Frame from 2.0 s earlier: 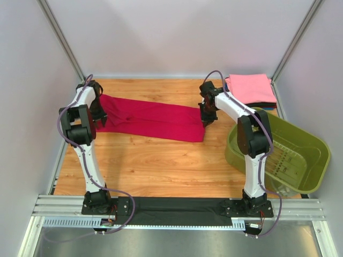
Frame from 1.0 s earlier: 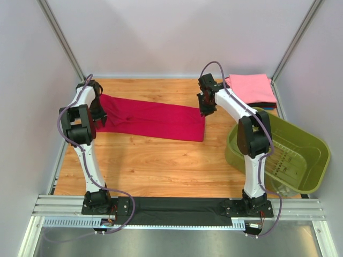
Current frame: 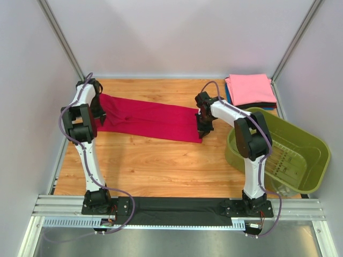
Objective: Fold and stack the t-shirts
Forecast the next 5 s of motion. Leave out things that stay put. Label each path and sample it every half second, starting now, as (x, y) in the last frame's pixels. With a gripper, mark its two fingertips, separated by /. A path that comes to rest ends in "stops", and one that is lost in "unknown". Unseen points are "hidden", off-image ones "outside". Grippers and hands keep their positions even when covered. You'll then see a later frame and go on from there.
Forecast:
robot's left gripper: (96, 128)/(101, 126) (101, 120)/(107, 116) (110, 122)/(115, 118) (111, 124)/(115, 120) (114, 114)/(115, 113) (120, 109)/(120, 109) (126, 106)/(130, 104) (104, 115)/(108, 112) (109, 112)/(113, 109) (118, 96)/(122, 92) (138, 104)/(142, 101)
robot's right gripper: (200, 138)/(200, 138) (200, 126)/(202, 126) (202, 126)/(204, 126) (203, 125)/(205, 125) (204, 125)/(206, 125) (204, 125)/(206, 125) (203, 123)/(205, 124) (193, 120)/(195, 120) (199, 129)/(201, 129) (195, 135)/(197, 135) (205, 124)/(207, 124)

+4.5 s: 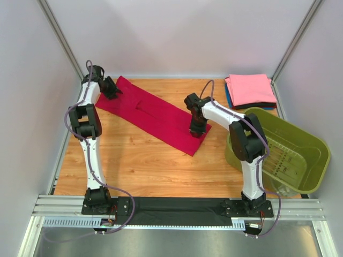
red t-shirt: (153, 116) (153, 116) (153, 116) (153, 116) (153, 116) (153, 116) (153, 116) (153, 117) (152, 120) (150, 126) (147, 131)
robot's left gripper: (118, 96)/(122, 93) (134, 102)/(138, 100) (185, 126)/(185, 126) (196, 149)/(196, 149) (190, 160)/(190, 160) (197, 146)/(197, 146) (195, 150)/(195, 150) (191, 144)/(191, 144) (188, 155)/(188, 155) (169, 172)/(169, 172) (145, 184)/(150, 182)
robot's right gripper: (195, 136)/(197, 137) (203, 125)/(205, 125) (215, 117)/(217, 118) (217, 124)/(219, 125) (219, 128)/(221, 128) (221, 132)/(224, 133) (222, 134)/(225, 135) (222, 134)/(225, 135) (222, 133)/(225, 135) (219, 138)/(223, 139) (193, 149)/(200, 149)

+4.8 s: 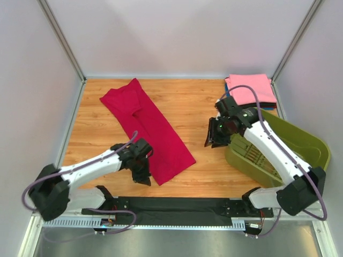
robot's left gripper: (150, 184)/(150, 184) (151, 184)/(156, 181) (153, 186)/(158, 182) (154, 185)/(159, 182) (153, 180)/(159, 175) (153, 183)/(157, 179) (155, 183)/(157, 181) (157, 182)/(157, 182) (155, 183)/(155, 183) (150, 188)/(150, 188) (144, 192)/(150, 188)
robot's right gripper: (205, 146)/(210, 147) (189, 153)/(195, 152) (192, 162)/(198, 161) (192, 164)/(198, 163) (190, 160)/(195, 159) (194, 165)/(198, 164) (192, 164)/(198, 163) (191, 161)/(195, 160) (196, 165)/(196, 165) (195, 174)/(197, 173) (189, 167)/(193, 167)

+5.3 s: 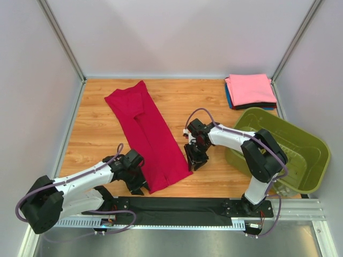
red t-shirt: (148, 137) (148, 137) (148, 137) (148, 137) (147, 135) (144, 128) (141, 122) (140, 120) stops
robot's left gripper: (144, 193)/(149, 190) (144, 190)/(150, 185) (145, 193)/(149, 190) (149, 190)/(149, 190) (149, 186)/(149, 186) (142, 168)/(142, 168) (133, 143)/(133, 143) (127, 136)/(127, 136) (126, 129)/(126, 129) (124, 128)/(124, 128) (119, 129)/(123, 125)
robot's right gripper: (189, 171)/(194, 170) (191, 173)/(194, 173) (191, 174)/(193, 173) (192, 174)/(192, 174) (188, 165)/(188, 165) (176, 145)/(176, 145) (167, 124)/(167, 124) (160, 115)/(160, 115) (159, 109)/(159, 109) (157, 108)/(157, 108) (169, 117)/(173, 117)

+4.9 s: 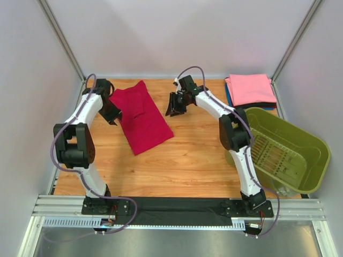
red t-shirt: (140, 118) (140, 118) (140, 118) (143, 123) (154, 137) stops
robot's left gripper: (117, 125)/(121, 122) (131, 149)/(137, 145) (131, 155)/(136, 152) (121, 154)/(127, 151) (125, 146)/(131, 143) (132, 142)/(136, 141) (133, 140)/(137, 138) (136, 139)/(136, 139) (134, 137)/(134, 137) (120, 131)/(127, 128) (126, 166)/(133, 162)
robot's right gripper: (166, 115)/(170, 116) (172, 123)/(177, 123) (168, 134)/(173, 133) (173, 146)/(173, 146) (176, 167)/(180, 167) (173, 138)/(177, 138) (174, 133)/(178, 132) (175, 133)/(177, 133) (177, 135)/(177, 135) (178, 136)/(185, 136) (176, 163)/(184, 164)

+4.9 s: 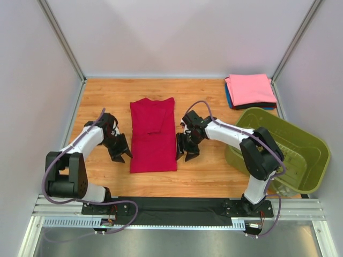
red t-shirt: (153, 136) (153, 136) (153, 136) (155, 137) (155, 137) (155, 137) (156, 138) (155, 131) (156, 128) (156, 125) (155, 123)
robot's left gripper: (125, 161)/(132, 157) (130, 172)/(136, 168) (133, 170)/(133, 170) (130, 173)/(134, 170) (136, 174)/(137, 173) (136, 171)/(136, 171) (134, 168)/(134, 168) (130, 146)/(130, 146) (134, 122)/(134, 122) (136, 110)/(136, 110) (134, 106)/(139, 102)
robot's right gripper: (176, 159)/(184, 160) (174, 168)/(180, 169) (176, 172)/(176, 172) (180, 172)/(180, 172) (180, 172)/(180, 172) (181, 169)/(181, 169) (182, 165)/(182, 165) (178, 145)/(178, 145) (179, 120)/(179, 120) (178, 109)/(178, 109) (177, 104)/(179, 105)

